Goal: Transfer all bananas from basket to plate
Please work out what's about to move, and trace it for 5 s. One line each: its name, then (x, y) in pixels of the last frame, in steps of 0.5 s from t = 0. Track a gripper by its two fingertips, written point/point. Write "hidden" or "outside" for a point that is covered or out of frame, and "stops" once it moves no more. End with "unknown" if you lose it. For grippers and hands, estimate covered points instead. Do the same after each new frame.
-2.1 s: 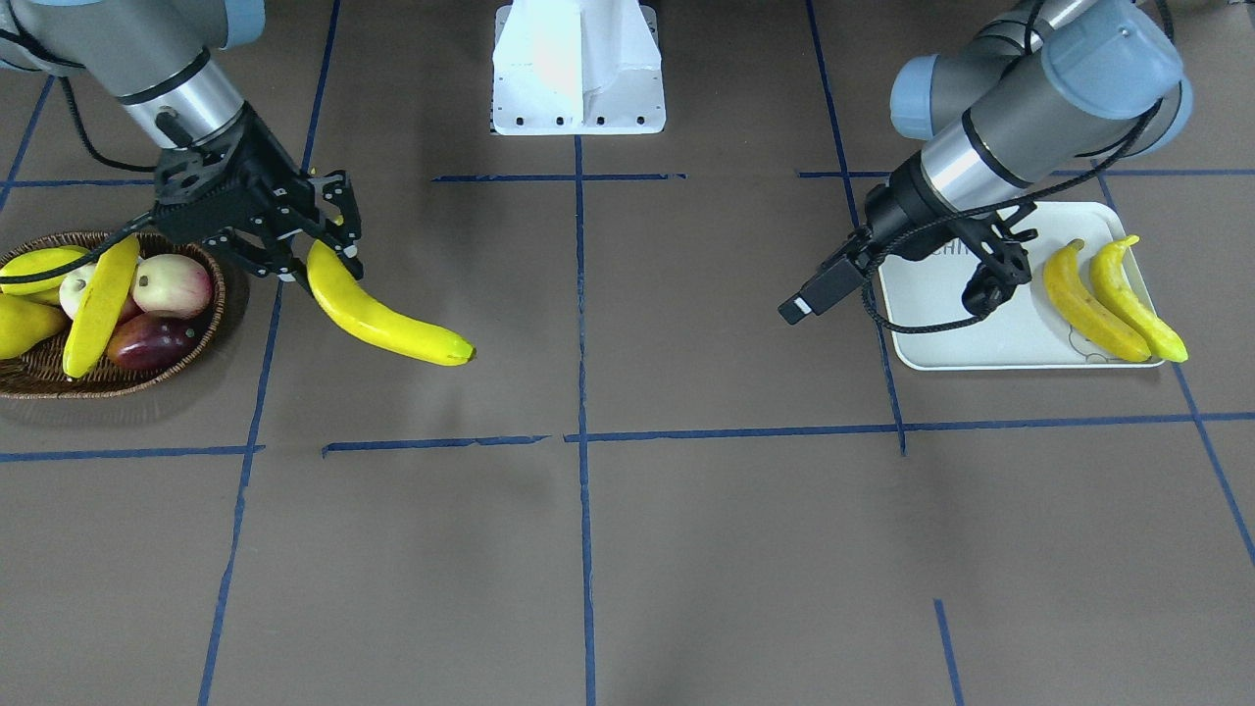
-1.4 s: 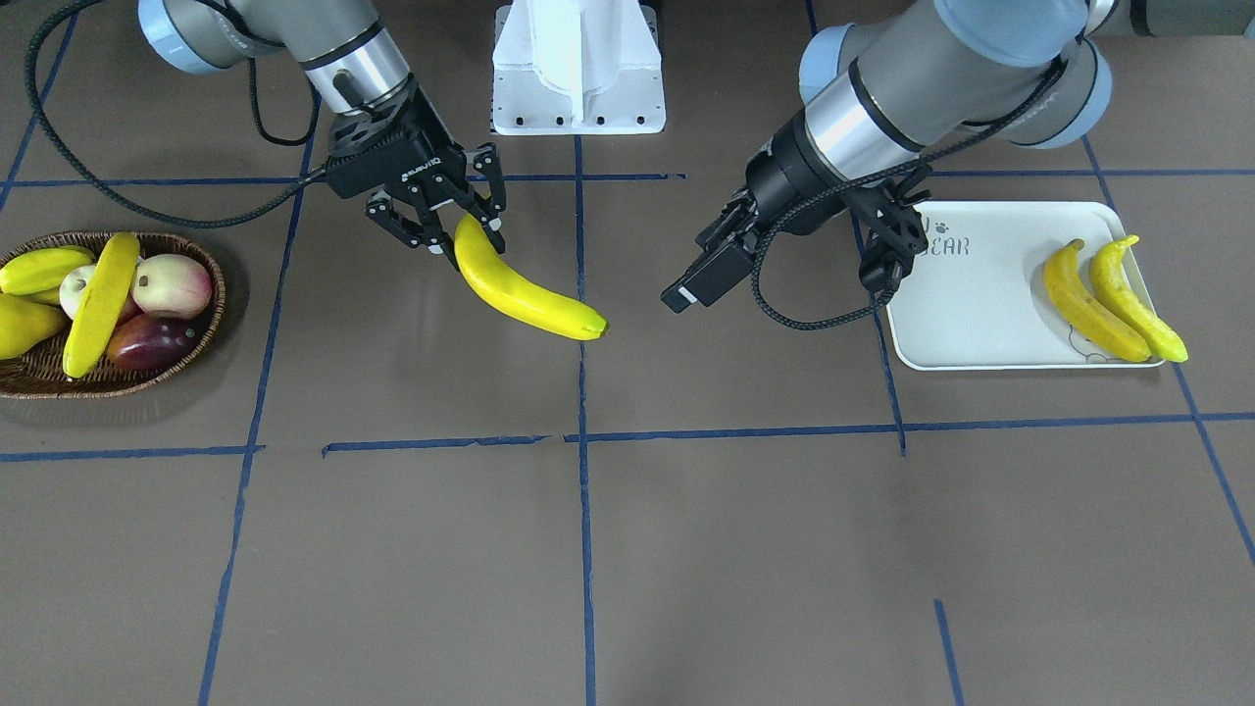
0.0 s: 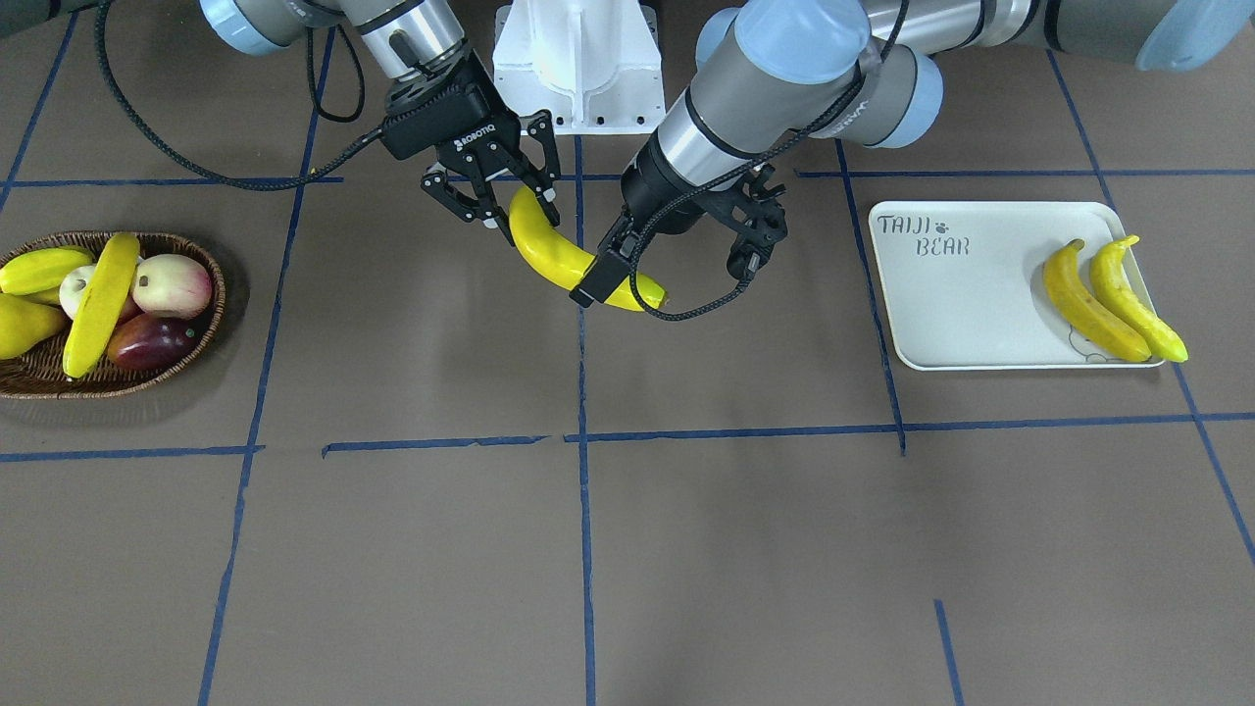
yellow banana: (575, 265) (578, 256) (581, 251) (583, 247) (620, 248) (722, 255) (824, 263) (905, 274) (967, 287) (1030, 300) (1049, 307)
robot's left gripper: (610, 248)/(579, 299) (608, 253)/(580, 300) (603, 261)/(582, 295) (599, 267)/(586, 288) (606, 270)/(593, 291) (665, 271)/(653, 291) (806, 280)/(793, 296) (956, 296)/(941, 308) (1012, 302)/(998, 311) (1037, 314)/(1023, 323) (1068, 321)/(1054, 331)
robot's right gripper: (555, 224)/(519, 241) (558, 217)/(523, 234) (563, 211)/(528, 229) (570, 200)/(521, 226) (568, 167)/(493, 205) (486, 192)/(408, 226) (306, 248)/(224, 280) (136, 270)/(49, 306) (119, 279)/(31, 315) stops

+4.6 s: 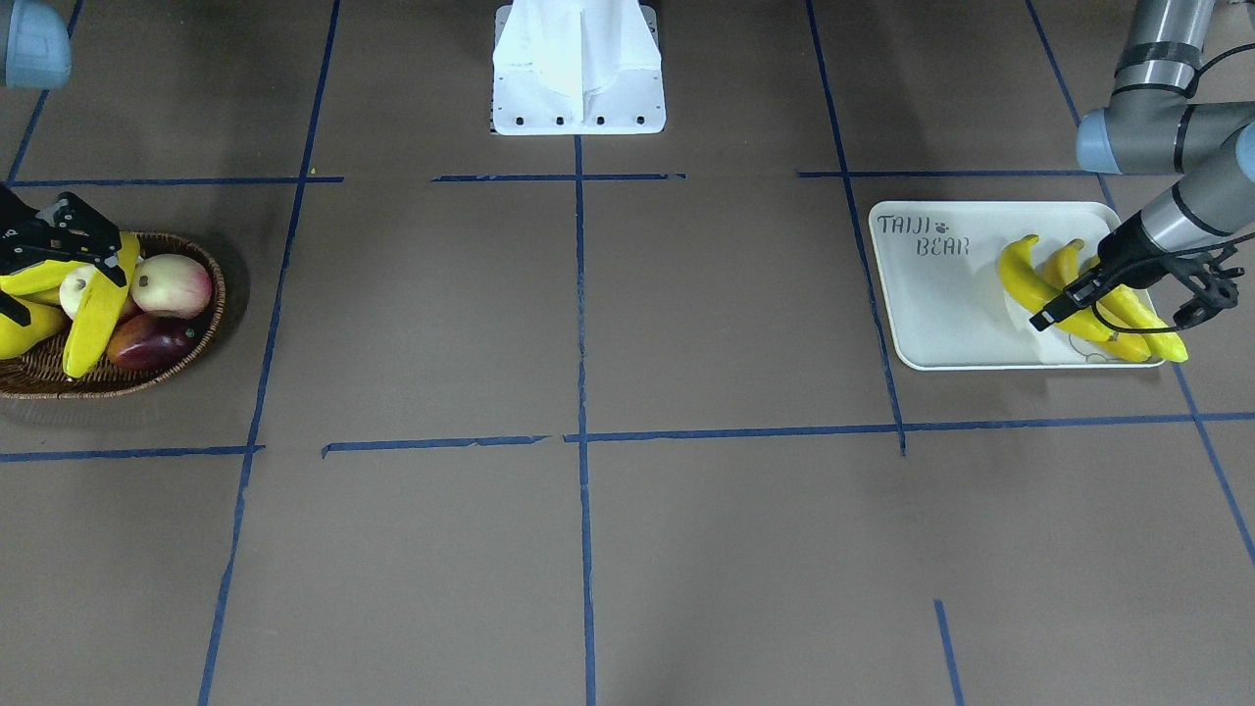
robot's left gripper: (1046, 317)/(1033, 326) (1081, 315)/(1061, 330) (1113, 286)/(1088, 302) (1005, 292)/(962, 296) (981, 291)/(931, 291) (984, 276)/(927, 279) (993, 270)/(931, 269) stops
robot's right gripper: (121, 282)/(33, 318) (122, 284)/(35, 320) (114, 282)/(26, 316) (91, 275)/outside (71, 279)/outside (103, 270)/(8, 276) (141, 267)/(50, 269) (153, 253)/(65, 254) (159, 240)/(73, 241) (153, 225)/(65, 225) (161, 221)/(73, 223)

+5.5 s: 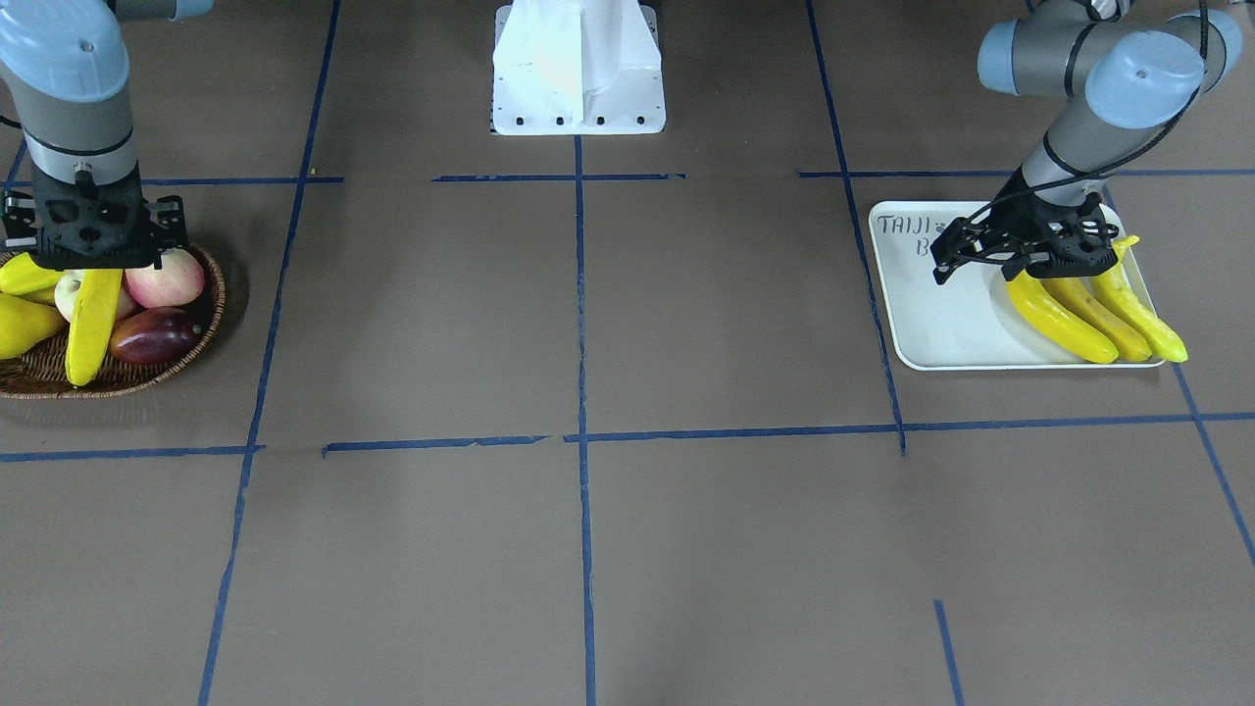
yellow banana: (94, 308) (93, 309) (92, 310) (87, 311) (90, 308) (104, 295) (130, 283) (254, 266) (378, 250) (500, 233) (532, 217)
robot's left gripper: (1001, 277)/(938, 280) (1001, 278)/(938, 280) (1001, 278)/(938, 281) (1002, 277)/(939, 280) (1003, 276)/(940, 279) (998, 276)/(935, 278) (949, 285)/(886, 282) (827, 272)/(765, 269) (736, 244)/(680, 251) (664, 225)/(614, 238) (621, 224)/(572, 237)
robot's right gripper: (155, 261)/(65, 263) (141, 297)/(54, 297) (124, 300)/(41, 300) (111, 303)/(44, 304) (99, 305)/(60, 308) (83, 298)/(41, 300) (146, 262)/(104, 270) (234, 254)/(196, 267) (373, 242)/(341, 258) (516, 213)/(488, 231) (563, 190)/(536, 209)

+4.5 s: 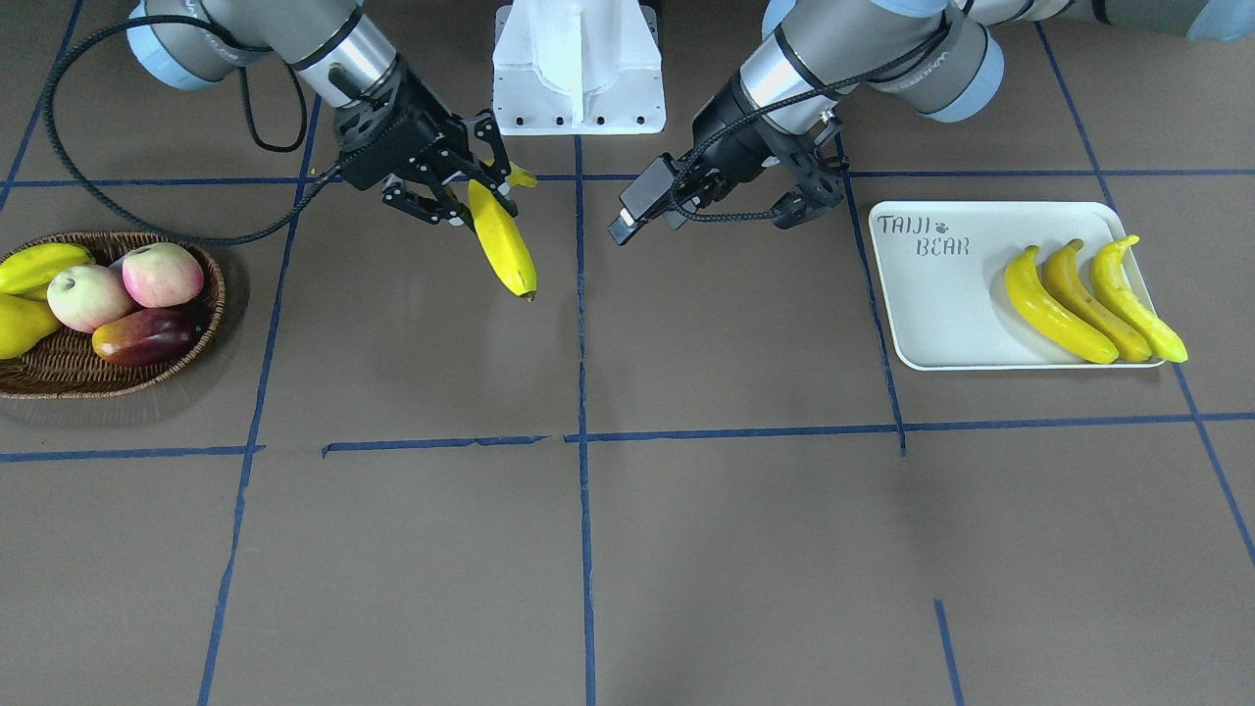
yellow banana: (500, 233) (532, 217) (563, 202) (566, 201) (568, 200) (567, 199) (582, 207) (656, 236) (829, 275) (929, 298) (975, 308)
robot's left gripper: (665, 225)/(615, 238) (622, 224)/(572, 237) (611, 222)/(561, 235) (600, 221)/(551, 234) (582, 225)/(553, 232) (573, 226)/(556, 230) (580, 232)/(563, 236) (668, 281)/(654, 288) (847, 320)/(835, 329) (987, 320)/(976, 330) (1038, 329)/(1026, 341)
robot's right gripper: (515, 213)/(487, 231) (563, 190)/(536, 209) (578, 181)/(551, 200) (582, 178)/(556, 198) (582, 178)/(556, 198) (582, 177)/(553, 198) (582, 156)/(519, 202) (520, 188)/(451, 225) (418, 244)/(342, 270) (269, 279)/(181, 307) (153, 288)/(58, 320)

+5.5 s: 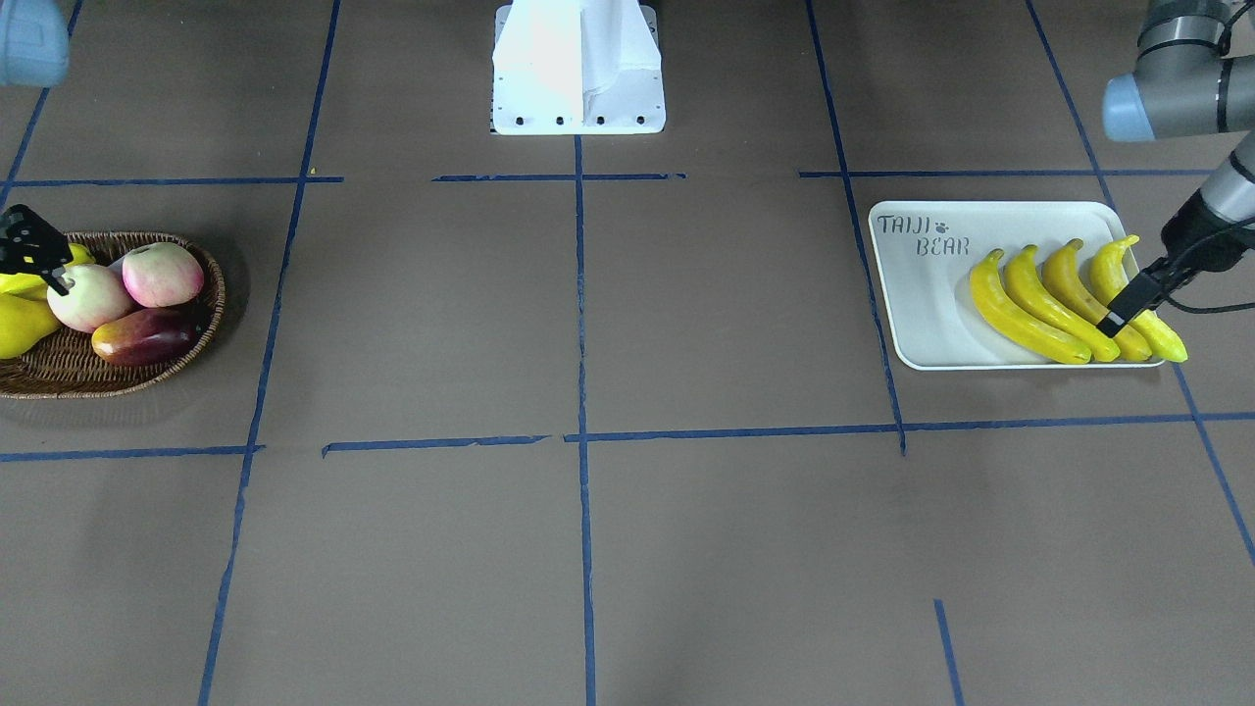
robot's left gripper: (1141, 310)/(1104, 333) (1224, 286)/(1168, 289) outside/(1229, 255) outside stops
robot's right gripper: (60, 290)/outside outside outside outside outside outside outside stops

